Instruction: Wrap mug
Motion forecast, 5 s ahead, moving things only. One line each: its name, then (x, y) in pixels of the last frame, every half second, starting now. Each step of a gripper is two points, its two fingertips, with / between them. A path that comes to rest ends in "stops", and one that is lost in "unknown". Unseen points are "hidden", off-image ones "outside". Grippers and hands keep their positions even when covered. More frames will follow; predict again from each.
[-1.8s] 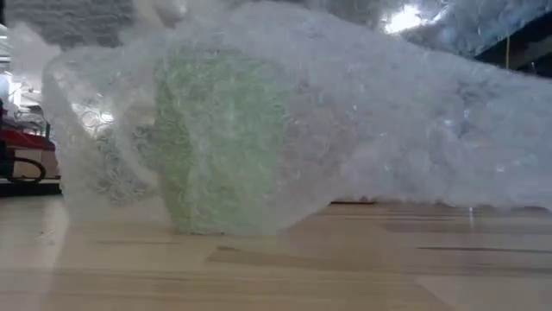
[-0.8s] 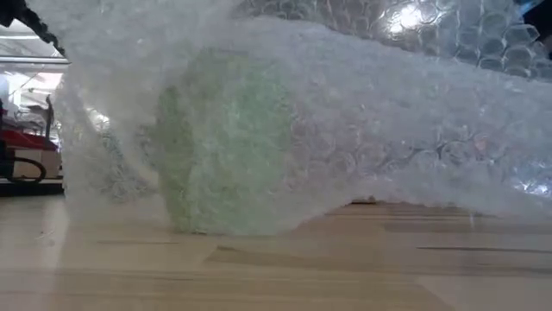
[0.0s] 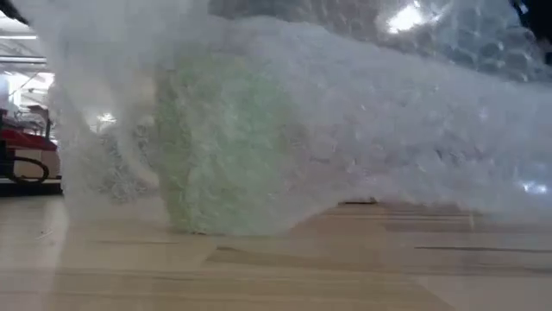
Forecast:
green mug: (214, 142) (215, 143) (202, 143) (175, 143) (168, 140) (166, 140) (165, 139) (162, 138) (162, 139) (162, 141) (167, 140)
bubble wrap sheet: (285, 111) (293, 111) (295, 107) (286, 121) (259, 119) (248, 118) (249, 117) (254, 115) (252, 115) stops
left gripper: (99, 56)/(121, 39) (134, 56)/(151, 39) (151, 73)/(164, 56) (151, 43)/(168, 30) (121, 60)/(138, 43) (99, 57)/(120, 40) (98, 49)/(120, 32) (113, 37)/(131, 23) (120, 40)/(138, 27) (125, 48)/(142, 35) (134, 56)/(147, 43)

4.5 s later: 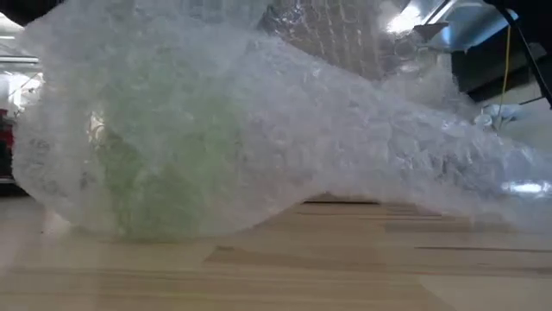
green mug: (162, 141) (167, 140) (167, 140) (164, 140) (165, 140) (166, 140) (167, 140) (168, 140) (171, 139) (175, 139) (180, 140)
bubble wrap sheet: (248, 116) (248, 117) (248, 117) (247, 117) (248, 117) (249, 117) (250, 117) (231, 114) (189, 106) (167, 104) (164, 105)
left gripper: (125, 48)/(142, 35) (134, 56)/(147, 43) (133, 56)/(146, 43) (129, 56)/(141, 43) (130, 56)/(143, 43) (134, 57)/(147, 44) (136, 58)/(149, 45) (136, 58)/(149, 45) (135, 61)/(148, 48) (132, 66)/(144, 53) (126, 69)/(138, 56)
right gripper: outside outside outside (410, 7)/(424, 3) outside outside (509, 157)/(529, 169) (419, 151)/(446, 168) (311, 79)/(331, 99) (250, 32)/(267, 50) (239, 38)/(257, 55)

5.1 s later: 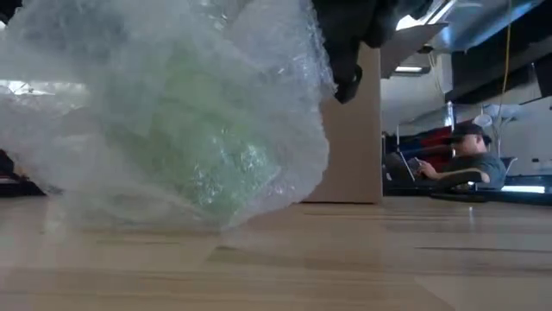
green mug: (181, 140) (183, 140) (185, 140) (186, 141) (188, 142) (189, 142) (196, 140) (201, 138) (233, 138) (257, 142) (267, 144)
bubble wrap sheet: (164, 105) (170, 105) (177, 104) (177, 105) (176, 105) (174, 103) (193, 108) (210, 115) (237, 117) (270, 117) (290, 116)
left gripper: (125, 69)/(136, 56) (123, 70)/(134, 57) (121, 71)/(132, 58) (118, 71)/(130, 58) (116, 71)/(128, 59) (116, 73)/(129, 60) (145, 58)/(158, 46) (172, 53)/(185, 41) (206, 63)/(220, 51) (226, 56)/(239, 47) (235, 50)/(246, 41)
right gripper: (237, 39)/(254, 56) (263, 43)/(278, 58) (289, 48)/(302, 60) (308, 43)/(321, 56) (316, 36)/(330, 48) (281, 19)/(301, 29) (280, 13)/(298, 16) (304, 23)/(323, 23) outside outside outside

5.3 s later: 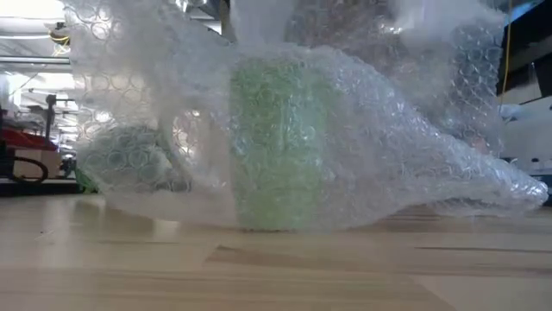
bubble wrap sheet: (291, 115) (287, 115) (283, 118) (279, 122) (274, 125) (297, 125) (306, 125) (312, 125) (317, 120) (314, 117) (304, 118)
left gripper: outside outside outside outside (19, 33)/(53, 13) (26, 28)/(67, 7) (111, 104)/(106, 120) (157, 117)/(148, 134) (179, 118)/(170, 136) (187, 108)/(178, 127) (191, 93)/(179, 110)
right gripper: outside outside outside outside (250, 52)/(276, 48) (252, 60)/(276, 60) (254, 62)/(278, 62) (258, 62)/(281, 62) (261, 49)/(286, 49) (263, 35)/(290, 35) (263, 29)/(291, 29)

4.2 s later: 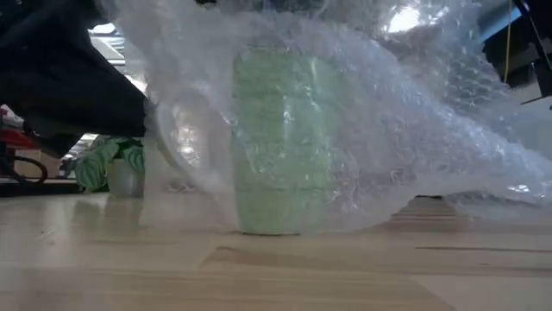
bubble wrap sheet: (319, 117) (309, 118) (299, 119) (285, 121) (280, 122) (272, 124) (269, 124) (281, 125) (291, 126) stops
left gripper: (185, 117)/(177, 136) (189, 102)/(178, 119) (192, 87)/(180, 103) (203, 65)/(181, 86) (220, 56)/(177, 82) (207, 60)/(168, 78) (203, 60)/(168, 76) (203, 63)/(174, 74) (206, 66)/(180, 74) (211, 67)/(185, 76) (211, 67)/(185, 76)
right gripper: (263, 39)/(289, 39) (263, 32)/(291, 32) (263, 26)/(292, 26) (272, 17)/(302, 17) (298, 13)/(319, 13) outside outside outside (376, 35)/(407, 47) (408, 53)/(450, 89) (405, 48)/(453, 86)

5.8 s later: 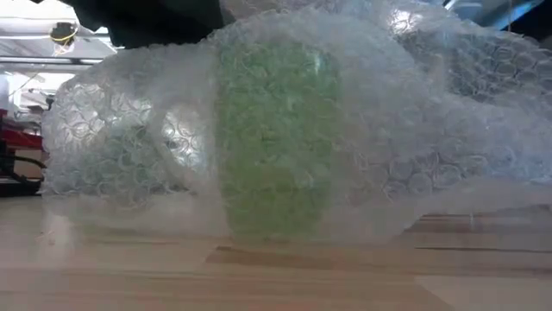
green mug: (265, 141) (265, 141) (263, 140) (263, 140) (251, 140) (250, 138) (250, 137) (256, 140) (259, 141) stops
bubble wrap sheet: (295, 127) (295, 126) (292, 117) (263, 124) (252, 125) (244, 123) (241, 121) (249, 121) (254, 121) (258, 121) (263, 121)
left gripper: (211, 67)/(185, 76) (213, 67)/(187, 76) (213, 69)/(187, 78) (213, 69)/(187, 78) (211, 69)/(187, 78) (206, 35)/(184, 44) (198, 36)/(178, 46) (191, 74)/(173, 87) (182, 90)/(160, 107) (198, 83)/(177, 102) (211, 65)/(190, 86)
right gripper: (405, 48)/(453, 86) (405, 48)/(448, 82) (392, 48)/(418, 65) (341, 39)/(358, 52) (267, 39)/(285, 48) (253, 31)/(270, 40) (249, 29)/(266, 37) (253, 34)/(271, 42) (254, 35)/(271, 43) (249, 36)/(268, 45) (254, 39)/(274, 48)

